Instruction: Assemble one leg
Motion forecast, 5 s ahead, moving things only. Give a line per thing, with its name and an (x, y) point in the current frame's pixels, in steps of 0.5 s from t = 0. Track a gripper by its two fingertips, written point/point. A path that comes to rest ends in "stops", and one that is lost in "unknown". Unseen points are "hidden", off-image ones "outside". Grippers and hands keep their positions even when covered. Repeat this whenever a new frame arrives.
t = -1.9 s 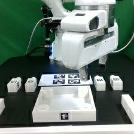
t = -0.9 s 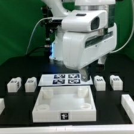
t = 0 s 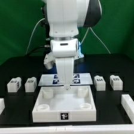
white square tabletop: (65, 104) (65, 104) (64, 104) (64, 103) (69, 104) (83, 108) (97, 112) (99, 113) stops
gripper: (67, 89)/(67, 80) (64, 95)/(64, 87) (64, 92)/(64, 90) (64, 92)/(64, 91) (64, 92)/(64, 91) (79, 95)/(79, 94) (92, 100)/(91, 99) (92, 100)/(92, 99) (93, 103)/(91, 96) (93, 104)/(91, 95) (93, 103)/(92, 93)

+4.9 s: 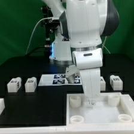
white table leg with tags: (116, 82) (116, 82) (116, 82) (116, 82) (116, 82) (116, 82) (116, 82) (116, 82) (117, 82) (119, 82) (120, 82)
gripper: (92, 104)/(90, 95) (99, 87)/(106, 80) (102, 82)/(119, 76) (117, 78)/outside (115, 78)/outside (110, 78)/(129, 76) (112, 79)/(131, 78) (113, 80)/(131, 79) (111, 82)/(130, 82) (116, 82)/(125, 82) (116, 82)/(125, 82)

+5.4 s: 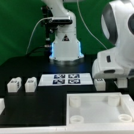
white table leg with tags: (121, 80) (118, 62) (117, 62) (120, 54) (118, 66) (124, 75) (122, 81) (121, 93) (125, 99) (126, 103) (126, 104)
gripper: (117, 81)/(125, 80) (113, 61)/(123, 60) (112, 61)/(122, 59) (113, 51)/(125, 49) (110, 61)/(121, 60) (117, 71)/(129, 70) (114, 79)/(126, 78) (112, 92)/(124, 91) (120, 95)/(132, 93) (118, 100)/(130, 98) (118, 100)/(130, 99)

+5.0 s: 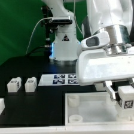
white table leg with tags: (126, 104) (127, 104) (127, 104) (127, 104) (127, 104) (127, 104) (126, 104) (125, 104) (124, 103) (122, 103) (121, 103)
gripper: (118, 100)/(130, 99) (112, 102)/outside (111, 102)/outside (111, 102)/outside (116, 93)/outside (115, 98)/outside (112, 103)/outside (119, 102)/(132, 99) (117, 100)/(130, 99) (116, 100)/(128, 101) (117, 100)/(126, 102)

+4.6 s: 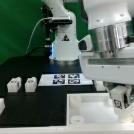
white square tabletop: (99, 113) (99, 113) (99, 113) (99, 113) (99, 113) (99, 113) (98, 113) (95, 112) (99, 113) stops
white table leg with tags: (122, 103) (121, 103) (122, 103) (123, 102) (123, 102) (123, 102) (122, 102) (119, 102) (124, 105) (124, 105) (125, 105)
gripper: (117, 100)/(127, 102) (117, 100)/(126, 102) (117, 100)/(126, 102) (113, 98)/outside (109, 101)/outside (116, 102)/outside (106, 104)/(131, 98) (114, 104)/(127, 102) (114, 106)/(126, 109) (113, 103)/(121, 108) (118, 101)/(121, 107)

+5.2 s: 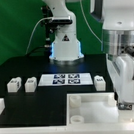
gripper: (119, 101)/(121, 107) (116, 96)/(127, 110) (112, 96)/outside (114, 100)/outside (119, 101)/outside (119, 100)/(132, 104) (126, 98)/(130, 102) (125, 96)/(133, 105) (117, 96)/outside (112, 98)/outside (101, 99)/(131, 98)

